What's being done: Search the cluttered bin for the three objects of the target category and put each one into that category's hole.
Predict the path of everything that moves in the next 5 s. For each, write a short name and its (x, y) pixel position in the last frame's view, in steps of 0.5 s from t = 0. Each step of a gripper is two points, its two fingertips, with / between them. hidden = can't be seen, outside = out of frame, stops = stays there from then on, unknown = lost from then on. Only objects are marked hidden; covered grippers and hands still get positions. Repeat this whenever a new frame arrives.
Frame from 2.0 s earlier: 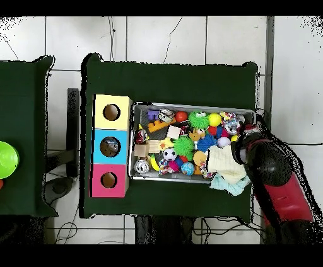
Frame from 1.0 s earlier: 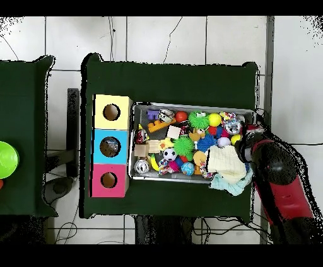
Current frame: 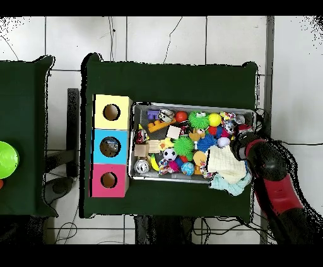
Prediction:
gripper: (236, 125)/(237, 134) (233, 123)/(235, 131) (237, 125)/(238, 133) (240, 124)/(242, 132) (242, 123)/(243, 131) (243, 121)/(245, 130) (246, 121)/(247, 129) (254, 120)/(255, 129) (252, 113)/(254, 121) (237, 111)/(239, 119) (227, 111)/(230, 119)

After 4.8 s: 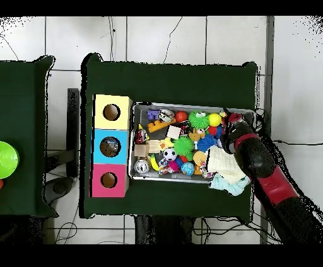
gripper: (228, 110)/(230, 118) (227, 114)/(229, 122) (230, 117)/(232, 125) (234, 117)/(236, 125) (239, 116)/(241, 124) (229, 125)/(232, 132) (218, 132)/(222, 139) (223, 132)/(227, 140) (234, 133)/(239, 141) (247, 130)/(252, 138) (273, 130)/(277, 139)

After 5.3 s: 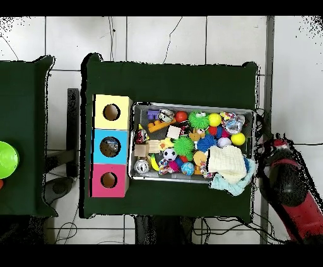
gripper: (279, 137)/(282, 146) (263, 142)/(266, 151) (246, 142)/(249, 150) (246, 143)/(248, 151) (243, 143)/(245, 151) (238, 141)/(240, 149) (247, 136)/(249, 144) (255, 134)/(257, 141) (252, 129)/(254, 137) (235, 123)/(237, 131) (222, 123)/(224, 130)

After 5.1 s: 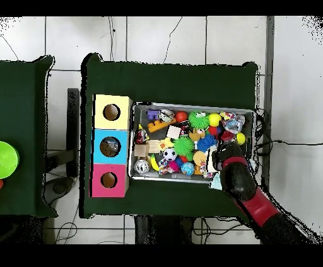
gripper: (223, 124)/(224, 131) (228, 128)/(229, 135) (230, 126)/(231, 133) (218, 122)/(220, 129) (216, 122)/(218, 129) (224, 131)/(227, 138) (234, 137)/(237, 144) (243, 137)/(246, 144) (247, 137)/(250, 144) stops

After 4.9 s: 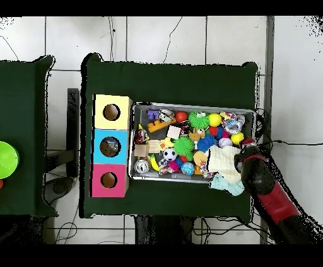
gripper: (247, 137)/(250, 144) (248, 137)/(250, 144) (248, 136)/(250, 144) (247, 134)/(248, 142) (245, 134)/(247, 142) (246, 134)/(247, 141) (246, 132)/(247, 140) (245, 126)/(246, 134) (245, 124)/(246, 131) (241, 121)/(242, 129) (241, 122)/(242, 129)

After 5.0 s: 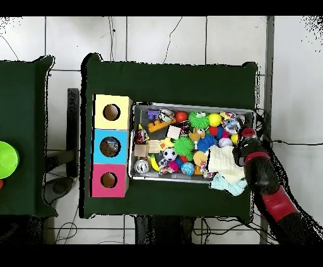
gripper: (241, 122)/(242, 129) (250, 123)/(251, 131) (254, 123)/(254, 130) (252, 126)/(253, 133) (252, 125)/(253, 132) (235, 122)/(236, 130) (218, 121)/(219, 128) (226, 123)/(227, 130) (234, 122)/(235, 129) (222, 117)/(224, 124) (212, 122)/(215, 128)

